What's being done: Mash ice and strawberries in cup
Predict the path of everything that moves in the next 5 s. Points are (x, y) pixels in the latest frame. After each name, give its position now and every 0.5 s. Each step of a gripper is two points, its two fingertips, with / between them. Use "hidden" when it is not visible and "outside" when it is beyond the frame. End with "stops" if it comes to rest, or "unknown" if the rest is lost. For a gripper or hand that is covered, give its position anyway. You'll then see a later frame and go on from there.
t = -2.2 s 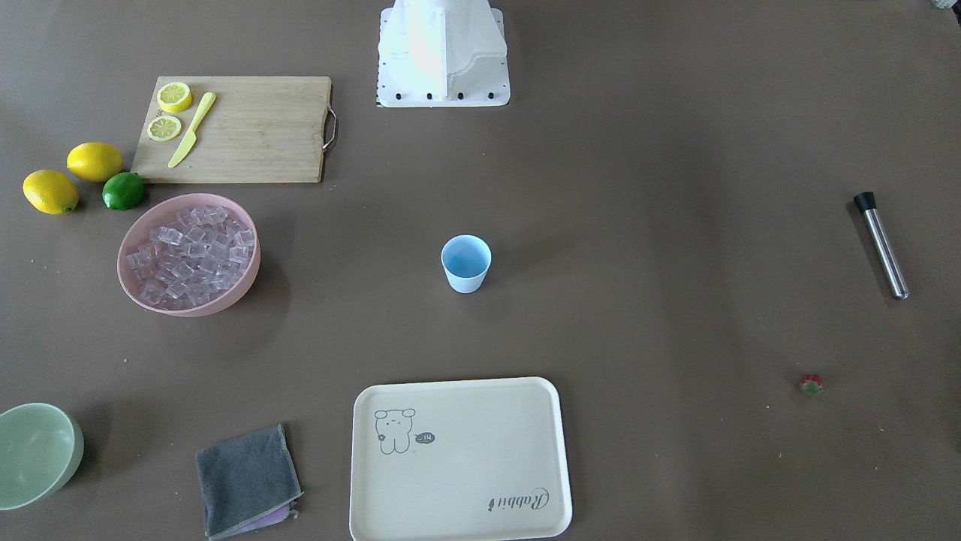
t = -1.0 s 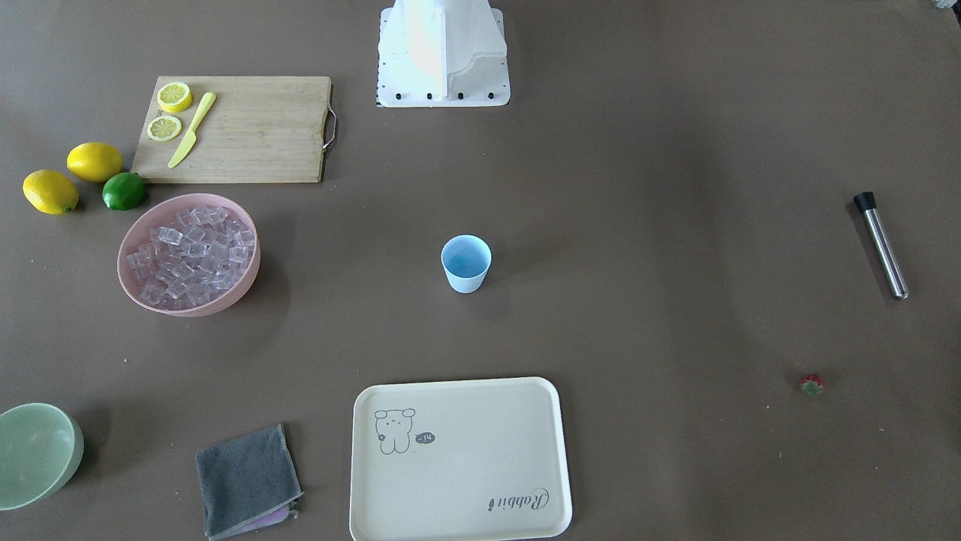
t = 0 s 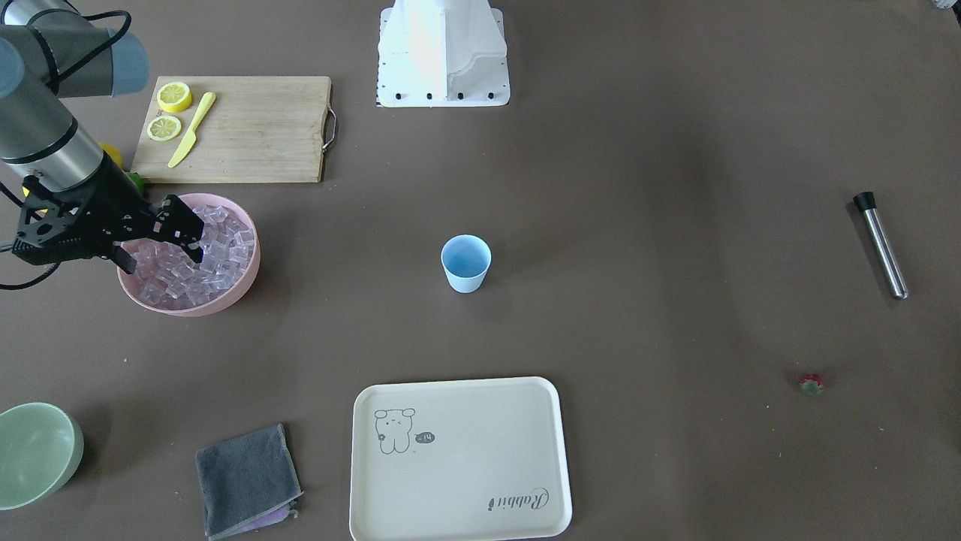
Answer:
clear ice cube: (195, 234) (195, 234) (195, 234) (195, 234) (195, 236) (215, 240) (237, 244) (259, 248) (370, 237) (424, 239) (460, 246)
robot's right gripper: (197, 260)/(134, 270) (217, 250)/(164, 256) (219, 241)/(185, 244) (206, 237)/(177, 240) (209, 238)/(180, 241) (205, 240)/(185, 242) (211, 241)/(192, 243) (261, 254)/(241, 256) (387, 244)/(368, 246) (465, 247)/(447, 249) (475, 253)/(457, 255)

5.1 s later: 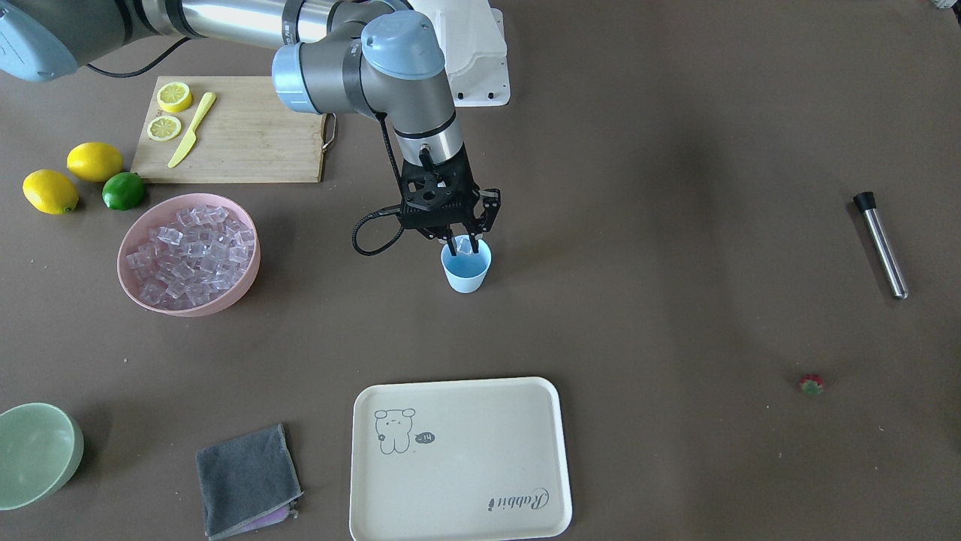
clear ice cube: (464, 246) (466, 255) (468, 264) stops
clear ice cube: (170, 236) (170, 236) (170, 236) (170, 236) (170, 236) (170, 236) (170, 236) (171, 235) (190, 232) (264, 240) (353, 251)
robot's right gripper: (475, 253)/(457, 256) (477, 241)/(425, 250) (327, 246)/(269, 260) (178, 245)/(114, 258) (189, 242)/(126, 252) (195, 240)/(138, 249) (187, 239)/(147, 245) (186, 237)/(163, 241) (200, 235)/(178, 239) (324, 236)/(302, 238) (461, 238)/(439, 240)

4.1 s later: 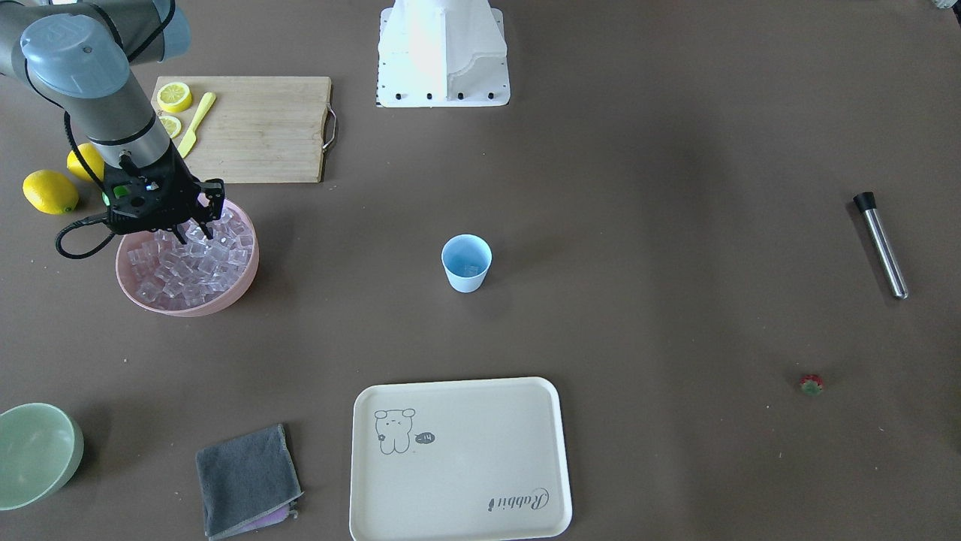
clear ice cube: (194, 231) (282, 242) (370, 253) (459, 264) stops
robot's right gripper: (212, 237)/(190, 241) (359, 235)/(337, 237) (469, 244)/(448, 245) (475, 252)/(448, 254) (412, 236)/(354, 241) (281, 239)/(217, 243) (241, 244)/(176, 247) (224, 254)/(162, 255) (212, 262)/(158, 263) (224, 262)/(172, 263) (226, 262)/(179, 263)

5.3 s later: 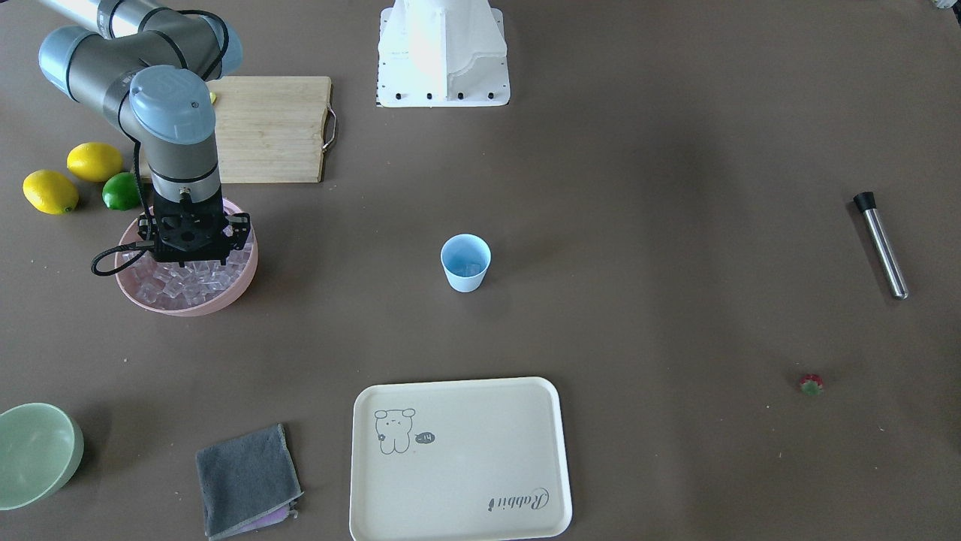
clear ice cube: (206, 264) (206, 264) (242, 259) (342, 242) (429, 230) (464, 236) (469, 254) (468, 262) stops
robot's left gripper: outside outside outside outside outside outside outside outside outside outside/(930, 271) (933, 325)/(869, 321)
robot's right gripper: (222, 262)/(183, 264) (214, 264)/(198, 265) (227, 260)/(212, 262) (350, 242)/(335, 244) (465, 226)/(450, 227) (468, 235)/(453, 236) (478, 257)/(464, 259) (481, 260)/(448, 263) (443, 237)/(382, 244) (269, 287)/(197, 295) (38, 311)/outside

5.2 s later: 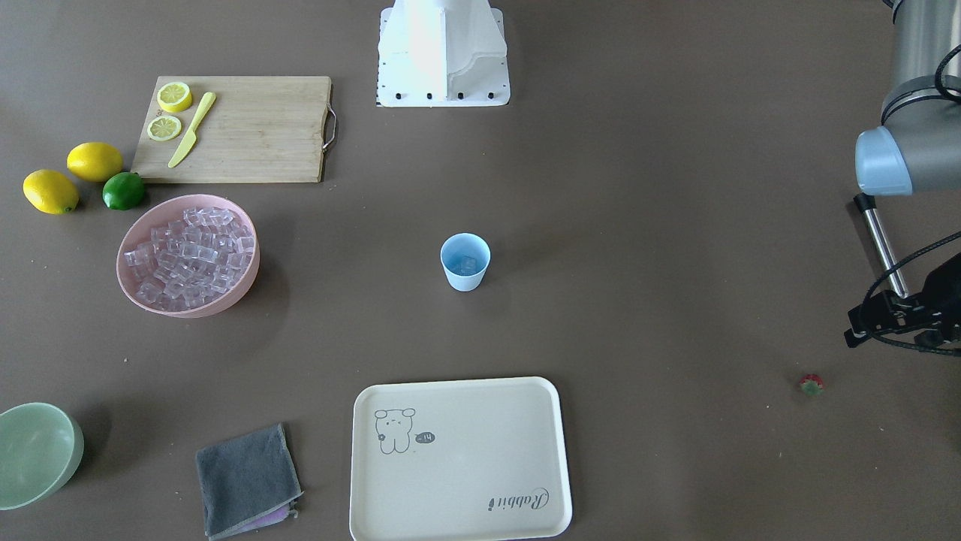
red strawberry: (811, 385) (811, 385) (811, 385) (811, 385) (811, 385) (811, 385) (811, 385) (811, 385) (811, 385) (802, 385) (766, 386)
robot's left gripper: (915, 346)/(850, 341) (852, 367)/(788, 357) (849, 368)/(787, 361) (852, 371)/(792, 366) (854, 373)/(795, 369) (852, 377)/(794, 372) (843, 380)/(785, 374) (839, 381)/(782, 375) (840, 383)/(785, 377) (831, 381)/(787, 377) (814, 382)/(795, 380)

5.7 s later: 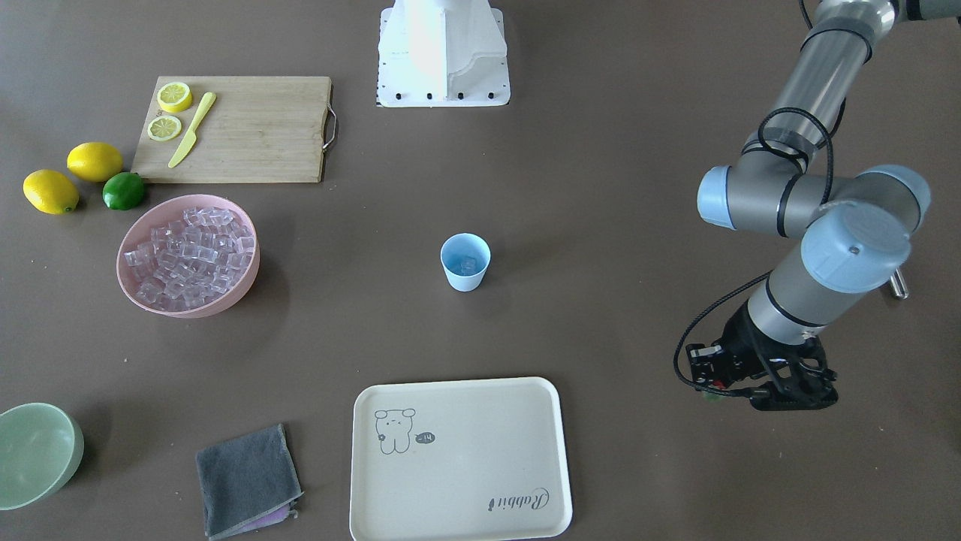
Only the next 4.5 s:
red strawberry: (713, 388) (630, 340) (546, 292) (463, 244) (461, 253) stops
robot's left gripper: (716, 384)/(697, 384) (563, 316)/(545, 317) (479, 258)/(461, 258) (468, 241)/(451, 241) (502, 238)/(452, 238) (687, 267)/(637, 272) (887, 283)/(834, 288) (943, 271)/(895, 276) (929, 256)/(885, 260) (907, 256)/(868, 257)

